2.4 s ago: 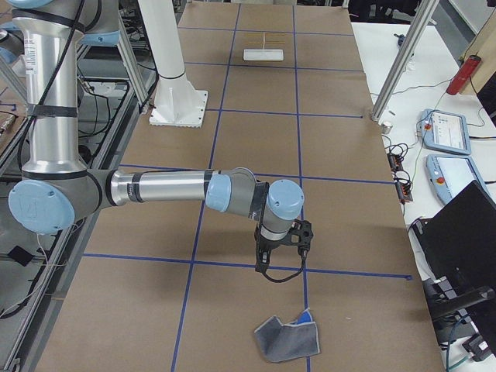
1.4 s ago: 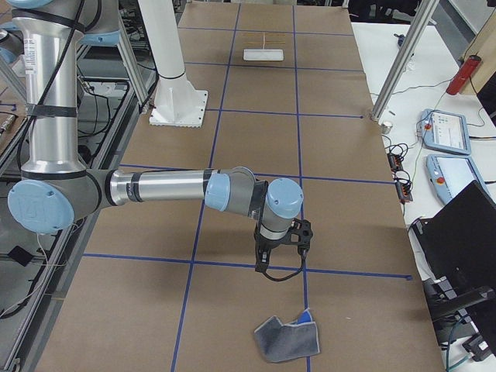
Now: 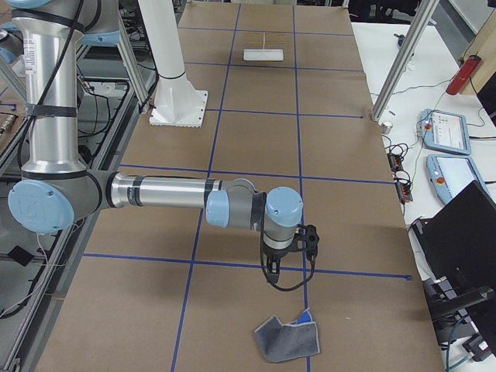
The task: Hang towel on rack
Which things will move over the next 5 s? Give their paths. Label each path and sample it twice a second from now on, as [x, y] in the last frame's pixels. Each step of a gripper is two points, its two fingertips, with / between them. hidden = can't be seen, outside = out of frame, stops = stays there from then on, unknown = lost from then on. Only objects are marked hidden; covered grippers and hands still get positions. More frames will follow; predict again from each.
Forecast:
grey and blue towel: [288, 338] [288, 338] [288, 338] [288, 338] [289, 339] [289, 339] [313, 308] [339, 273] [333, 176] [312, 133] [288, 106]
robot's left gripper: outside/[284, 1] outside/[284, 3] outside/[284, 3] outside/[284, 3] outside/[284, 3] outside/[284, 3] outside/[284, 2] outside/[285, 2] outside/[287, 3] [302, 3]/[303, 8] [307, 30]/[312, 33]
robot's right gripper: [272, 252]/[271, 281] [283, 289]/[288, 319] [291, 311]/[300, 341] [287, 312]/[296, 341] [286, 320]/[297, 348] [291, 328]/[297, 343] [324, 319]/[325, 320] [352, 251]/[353, 252] [336, 155]/[337, 155] [306, 107]/[306, 108] [278, 85]/[278, 85]

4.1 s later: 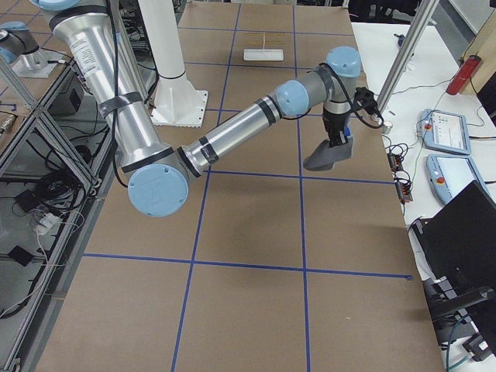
grey and blue towel: [331, 153] [307, 127] [283, 100] [268, 85] [264, 85] [262, 83] [262, 82] [262, 81] [261, 81] [269, 72] [278, 60]
robot's left gripper: outside/[289, 3] [304, 9]/[306, 14] [306, 34]/[313, 37] [299, 49]/[310, 51] [285, 64]/[298, 63] [276, 71]/[289, 70] [275, 79]/[287, 79] [277, 82]/[285, 81] [280, 82]/[280, 82] [284, 79]/[284, 79] [291, 59]/[292, 59]
robot's right gripper: [330, 141]/[330, 141] [299, 101]/[299, 102] [274, 82]/[274, 83] [265, 79]/[266, 80] [262, 80]/[262, 80] [260, 78]/[261, 78] [260, 75]/[260, 75] [260, 75]/[260, 75] [260, 75]/[260, 75] [255, 74]/[260, 78] [254, 88]/[264, 100]

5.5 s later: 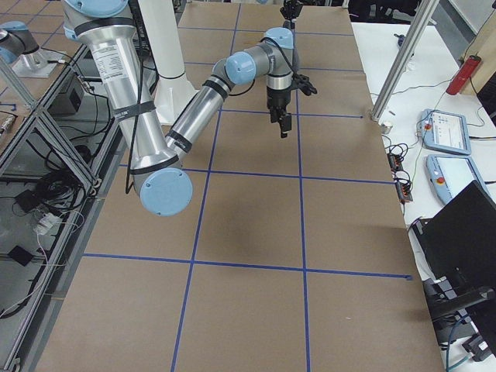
grey and blue towel: [288, 48] [282, 41] [275, 35] [271, 35] [270, 36] [270, 38] [270, 40] stops
robot's left gripper: [293, 32]/[293, 32] [284, 25]/[284, 25] [277, 21]/[277, 21] [272, 22]/[272, 22] [270, 24]/[271, 24] [270, 25]/[270, 25] [269, 22]/[275, 23] [275, 12]/[280, 17] outside/[285, 5] outside/[285, 1] outside/[286, 0]
robot's right gripper: [274, 123]/[283, 136] [291, 151]/[298, 169] [297, 161]/[302, 181] [297, 165]/[301, 186] [293, 177]/[298, 199] [294, 181]/[298, 203] [290, 188]/[293, 210] [290, 198]/[291, 222] [282, 225]/[282, 252] [268, 243]/[267, 271] [266, 249]/[264, 278]

